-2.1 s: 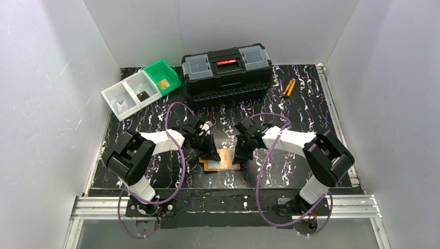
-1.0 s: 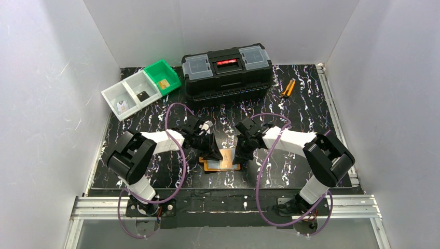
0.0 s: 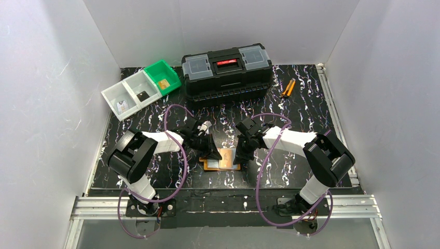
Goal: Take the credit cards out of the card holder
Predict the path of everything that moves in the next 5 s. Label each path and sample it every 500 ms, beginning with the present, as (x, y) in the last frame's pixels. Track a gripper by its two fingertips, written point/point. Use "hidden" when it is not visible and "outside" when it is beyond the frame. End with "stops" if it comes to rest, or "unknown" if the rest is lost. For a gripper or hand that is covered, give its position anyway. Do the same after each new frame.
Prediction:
robot's right gripper: (235, 163)/(235, 163) (235, 163)/(235, 163) (235, 163)/(235, 163) (238, 162)/(241, 163) (233, 151)/(242, 152) (236, 152)/(240, 153) stops

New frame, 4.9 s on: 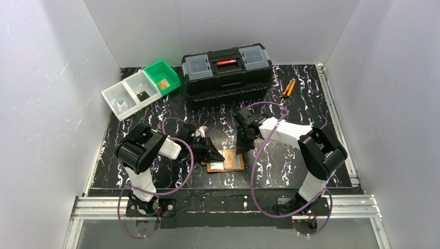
gold credit card: (230, 160) (230, 160) (225, 160) (221, 159) (215, 156) (198, 136) (181, 110) (165, 84) (160, 75) (163, 81) (164, 83)
robot's left gripper: (224, 160)/(224, 160) (224, 160)/(224, 160) (220, 160)/(220, 160) (215, 159)/(215, 159) (210, 155)/(210, 155) (204, 147)/(204, 147) (190, 129)/(190, 129) (174, 106)/(174, 106) (159, 76)/(159, 76) (159, 77)/(159, 76) (158, 74)/(162, 70)
robot's right gripper: (237, 153)/(238, 153) (237, 153)/(238, 153) (237, 153)/(238, 153) (237, 153)/(238, 153) (237, 153)/(238, 153) (233, 150)/(247, 152) (231, 140)/(249, 142) (232, 142)/(250, 143) stops

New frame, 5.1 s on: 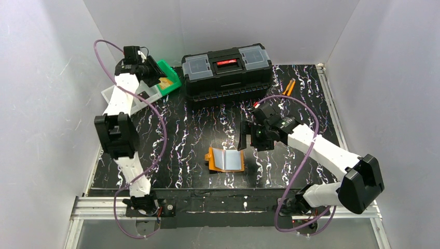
robot's left gripper: (162, 80)/(167, 76) (202, 129)/(209, 127) (222, 161)/(230, 163) (227, 164)/(236, 167) (228, 163)/(236, 166) (231, 163)/(232, 163) (229, 165)/(229, 165) (228, 166)/(228, 166) (229, 165)/(229, 165) (228, 166)/(230, 166) (223, 162)/(224, 162)
robot's right gripper: (238, 148)/(257, 149) (251, 150)/(268, 156) (260, 151)/(277, 159) (259, 157)/(276, 165) (258, 157)/(275, 166) (257, 158)/(274, 166) (249, 159)/(263, 164) (241, 159)/(246, 161) (233, 160)/(239, 162) (234, 159)/(234, 159) (239, 160)/(239, 160)

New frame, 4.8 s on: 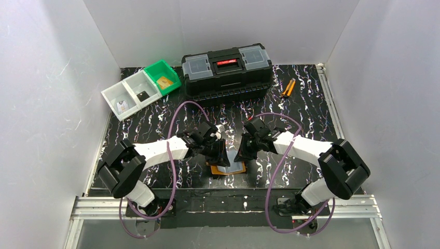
orange card holder: (228, 164) (231, 164) (234, 164) (234, 164) (234, 164) (234, 164) (235, 164) (236, 164) (236, 164) (238, 165) (239, 168)
robot's left gripper: (227, 165)/(230, 165) (222, 162)/(222, 162) (221, 164)/(221, 164) (220, 158)/(220, 158) (221, 156)/(222, 156) (234, 160)/(241, 161) (238, 163)/(246, 166) (237, 163)/(245, 167) (240, 165)/(241, 165) (242, 165)/(242, 165) (245, 168)/(245, 168)
robot's right gripper: (235, 160)/(235, 160) (240, 160)/(240, 160) (230, 160)/(230, 160) (221, 158)/(230, 161) (223, 154)/(236, 158) (247, 161)/(258, 165) (260, 161)/(272, 168) (258, 163)/(271, 170) (258, 163)/(271, 170) (254, 162)/(267, 169) (248, 161)/(259, 167)

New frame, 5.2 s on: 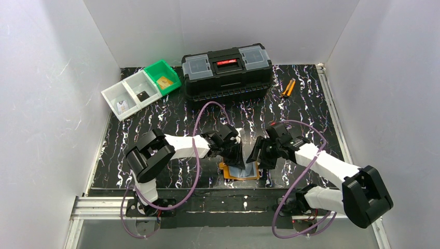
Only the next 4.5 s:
robot's left gripper: (245, 168)/(245, 168) (245, 169)/(245, 169) (245, 169)/(245, 169) (245, 169)/(245, 169) (239, 168)/(244, 168) (226, 165)/(227, 165) (223, 165)/(223, 165) (214, 163)/(214, 163) stops
robot's right gripper: (247, 161)/(258, 167) (245, 162)/(250, 164) (246, 163)/(251, 165) (248, 166)/(251, 168) (250, 168)/(250, 168) (245, 164)/(245, 164) (226, 163)/(232, 164) (218, 166)/(231, 169) (217, 165)/(224, 167) (217, 168)/(219, 169)

